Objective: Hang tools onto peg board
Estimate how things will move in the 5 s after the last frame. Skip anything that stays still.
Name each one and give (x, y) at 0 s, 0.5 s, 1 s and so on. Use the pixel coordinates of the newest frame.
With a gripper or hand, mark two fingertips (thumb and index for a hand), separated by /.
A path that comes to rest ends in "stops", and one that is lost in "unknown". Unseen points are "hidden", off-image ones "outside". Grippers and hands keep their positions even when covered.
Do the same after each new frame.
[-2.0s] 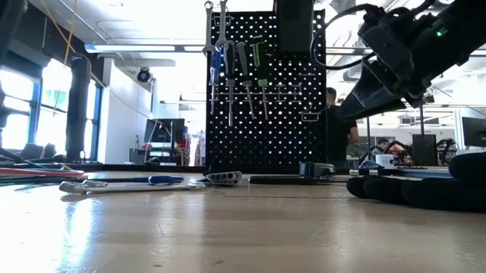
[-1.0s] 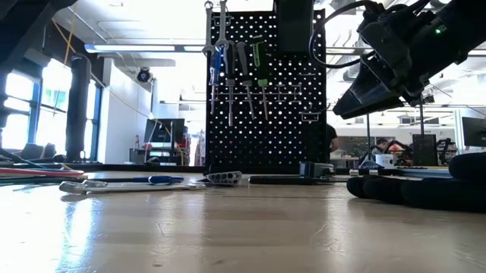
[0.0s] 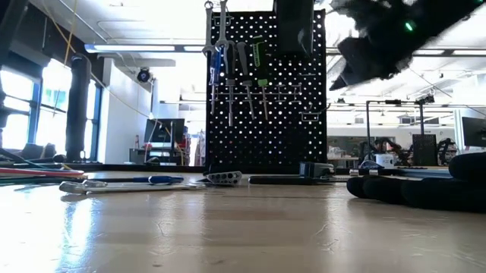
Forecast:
black pegboard with tools: (266, 92) (266, 92) (266, 92) (266, 92) (266, 92) (265, 92) (264, 93) (259, 93) (257, 93) stops
robot's right gripper: (331, 91)/(338, 90) (332, 75)/(336, 72) (351, 151)/(355, 147) (350, 159)/(359, 157) (344, 157)/(359, 156) (346, 164)/(362, 167) (345, 170)/(362, 171) (345, 177)/(357, 177) (349, 178)/(355, 178) (349, 179)/(355, 177) (361, 174)/(366, 172)

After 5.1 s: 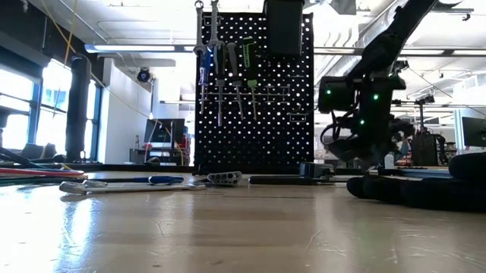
small metal socket: (362, 168) (358, 135) (355, 109) hidden hidden hidden hidden hidden hidden hidden hidden
robot's right gripper: (365, 171)/(371, 169) (368, 150)/(373, 148) (347, 95)/(352, 97) outside outside outside outside outside outside outside (336, 7)/(341, 10)

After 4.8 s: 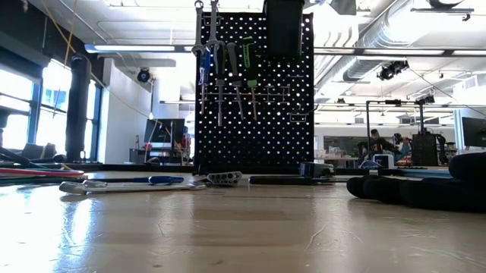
robot's right gripper: outside (341, 45)/(346, 47) (360, 112)/(367, 113) (365, 144)/(383, 144) (362, 149)/(380, 152) (367, 163)/(385, 165) (334, 152)/(350, 158) (335, 154)/(350, 156) (348, 165)/(364, 166) (357, 163)/(373, 162) (361, 170)/(377, 168)

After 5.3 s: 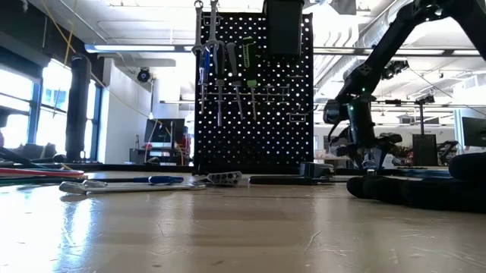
robot's left gripper: outside outside outside outside outside outside outside outside outside outside (199, 4)/outside
robot's right gripper: (363, 176)/(379, 172) (360, 175)/(375, 172) (364, 178)/(369, 177) (369, 179)/(370, 179) (377, 178)/(377, 178) (366, 171)/(367, 171) (362, 165)/(365, 165) (388, 128)/(391, 127) (384, 76)/(388, 76) (367, 17)/(369, 22) (388, 25)/(387, 30)

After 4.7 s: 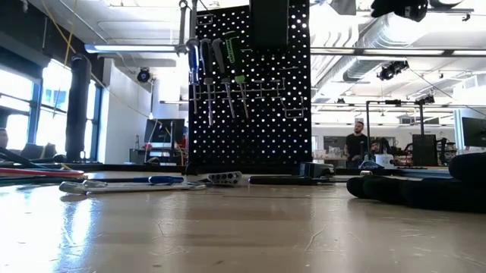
hand on the left: outside (333, 155)/(332, 159) (328, 155)/(327, 159) (320, 154)/(320, 158) outside outside outside outside outside (331, 133)/(330, 139) (333, 133)/(332, 140)
hand on the right: outside (338, 155)/(337, 157) (333, 156)/(332, 158) (326, 155)/(325, 158) (321, 152)/(320, 155) (319, 149)/(318, 151) (318, 147)/(317, 150) outside outside (342, 141)/(341, 145) (343, 140)/(341, 144)
robot's left gripper: outside (205, 22)/(184, 8) (223, 87)/(204, 79) (237, 99)/(224, 95) (253, 115)/(249, 114) (263, 144)/(262, 143) (261, 146)/(260, 146) (261, 145)/(261, 145) (261, 146)/(261, 145) (258, 151)/(257, 149) (259, 151)/(258, 149)
robot's right gripper: (371, 9)/(371, 15) (384, 46)/(383, 49) (371, 114)/(370, 112) (355, 131)/(356, 130) (327, 129)/(329, 129) (307, 140)/(308, 140) (298, 149)/(300, 149) (300, 147)/(302, 147) (295, 145)/(297, 145) (305, 139)/(307, 141) (350, 160)/(357, 161)

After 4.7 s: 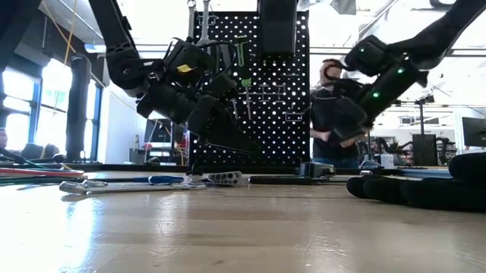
small metal socket: (365, 173) (365, 173) (365, 173) (365, 173) (365, 173) hidden hidden hidden (334, 115) (327, 69) hidden
hand on the left: (331, 133)/(330, 139) (335, 134)/(333, 140) (338, 135)/(337, 141) (353, 136)/(353, 143) (371, 137)/(371, 144) (368, 137)/(368, 143) (366, 136)/(365, 142) outside (412, 136)/(412, 144) (423, 135)/(424, 143) outside
hand on the right: (342, 141)/(341, 145) (343, 139)/(341, 143) (343, 137)/(342, 142) outside outside outside outside outside (418, 140)/(412, 147) (428, 137)/(421, 146) outside
robot's left gripper: (259, 151)/(257, 149) (260, 151)/(258, 149) (262, 147)/(260, 145) (265, 142)/(263, 140) (266, 140)/(264, 138) (266, 139)/(265, 137) (265, 143)/(264, 141) (265, 142)/(264, 141) (265, 142)/(264, 140) (267, 141)/(265, 138) (268, 141)/(265, 137)
robot's right gripper: (324, 143)/(328, 144) (360, 168)/(368, 168) (369, 174)/(379, 176) (367, 173)/(376, 174) (361, 170)/(368, 170) (356, 185)/(358, 185) (348, 182)/(351, 183) (339, 163)/(341, 164) (329, 123)/(330, 127) (310, 19)/(310, 24) outside

